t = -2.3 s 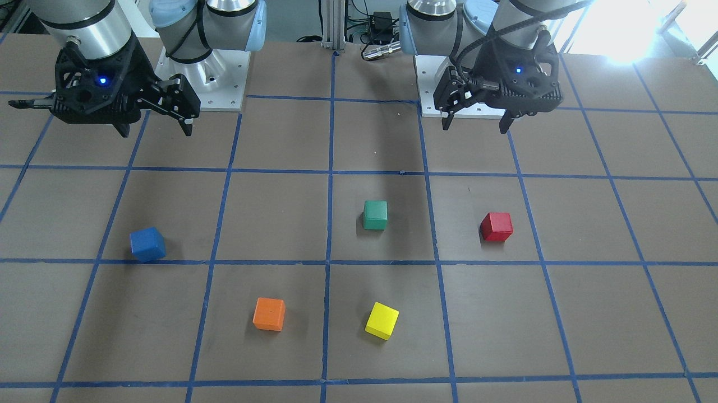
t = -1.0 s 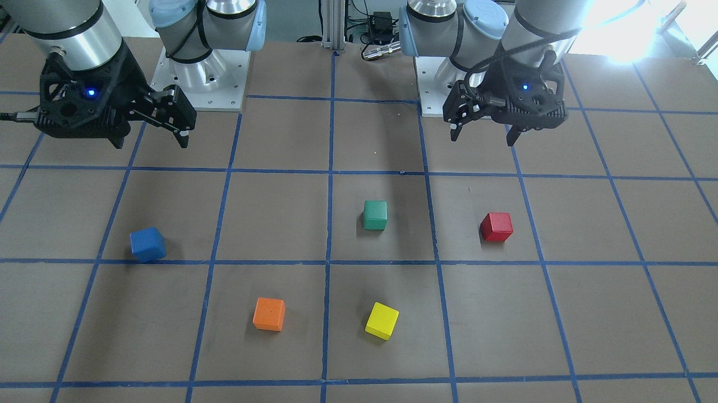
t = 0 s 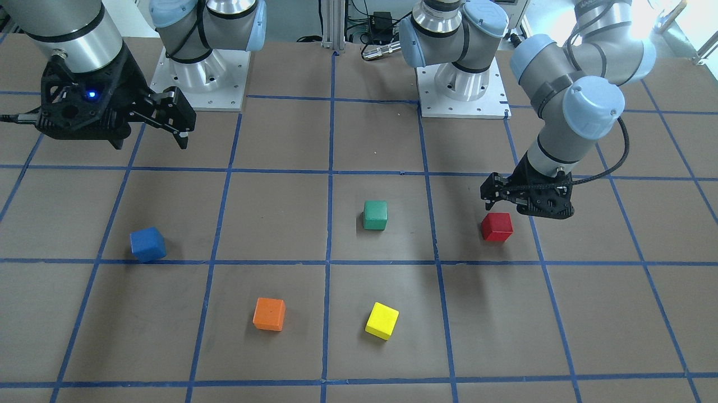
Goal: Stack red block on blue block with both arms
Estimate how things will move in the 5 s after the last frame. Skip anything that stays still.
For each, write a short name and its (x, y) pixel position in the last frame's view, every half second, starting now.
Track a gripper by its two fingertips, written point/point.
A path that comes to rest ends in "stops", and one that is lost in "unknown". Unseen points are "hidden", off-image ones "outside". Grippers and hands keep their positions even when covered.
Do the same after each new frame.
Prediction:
red block: (497, 227) (498, 228) (500, 229) (496, 235) (468, 244) (339, 245) (311, 237) (294, 233) stops
robot's left gripper: (530, 212)/(489, 208) (518, 223)/(481, 218) (515, 225)/(492, 223) (522, 233)/(498, 230) (454, 247)/(427, 244) (353, 240)/(327, 236) (310, 229)/(286, 225) (307, 231)/(283, 227) (334, 225)/(291, 221) (449, 218)/(398, 219) (538, 186)/(485, 188)
robot's right gripper: (184, 144)/(124, 145) (183, 145)/(124, 145) (183, 145)/(123, 145) (183, 145)/(124, 145) (183, 144)/(124, 145) (184, 144)/(124, 144) (183, 144)/(124, 145) (183, 144)/(124, 145) (186, 144)/(128, 144) (232, 157)/(180, 155) (284, 192)/(240, 185)

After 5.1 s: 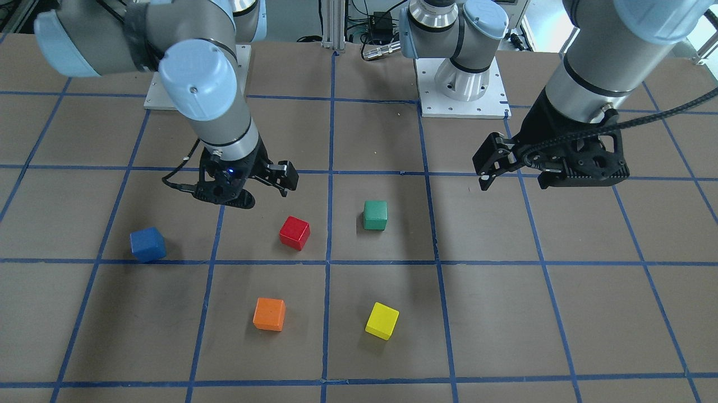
red block: (294, 233) (294, 233) (291, 233) (287, 233) (259, 230) (199, 223) (173, 224) (157, 227) (141, 231) stops
robot's left gripper: (542, 183)/(488, 184) (543, 174)/(489, 173) (541, 173)/(488, 171) (541, 174)/(488, 172) (542, 174)/(488, 172) (541, 174)/(487, 172) (536, 173)/(484, 171) stops
robot's right gripper: (289, 200)/(247, 191) (311, 230)/(274, 215) (312, 241)/(277, 227) (305, 238)/(280, 228) (275, 230)/(251, 225) (202, 222)/(175, 221) (158, 218)/(129, 222) (156, 223)/(128, 229) (154, 227)/(127, 233) stops

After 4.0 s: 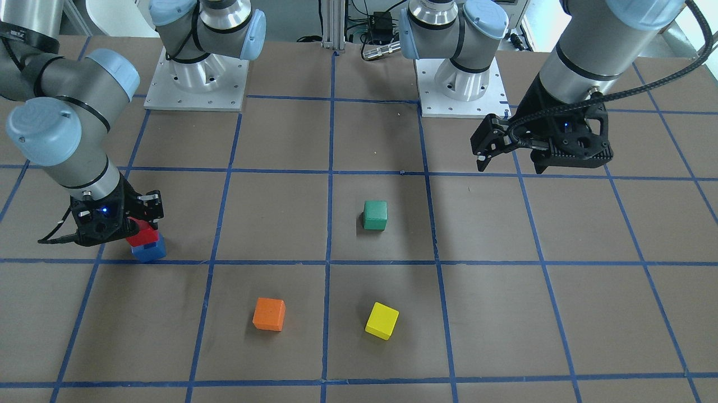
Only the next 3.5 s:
robot's left gripper: (535, 171)/(483, 169) (535, 170)/(482, 168) (535, 170)/(482, 168) (534, 171)/(482, 169) (533, 171)/(480, 170) (531, 170)/(479, 168) (526, 166)/(473, 164) (519, 165)/(465, 162)
robot's right gripper: (154, 227)/(127, 233) (151, 228)/(123, 234) (153, 228)/(123, 235) (147, 230)/(98, 240) (157, 217)/(100, 224) (205, 170)/(145, 172) (213, 163)/(153, 163) (219, 166)/(159, 167)

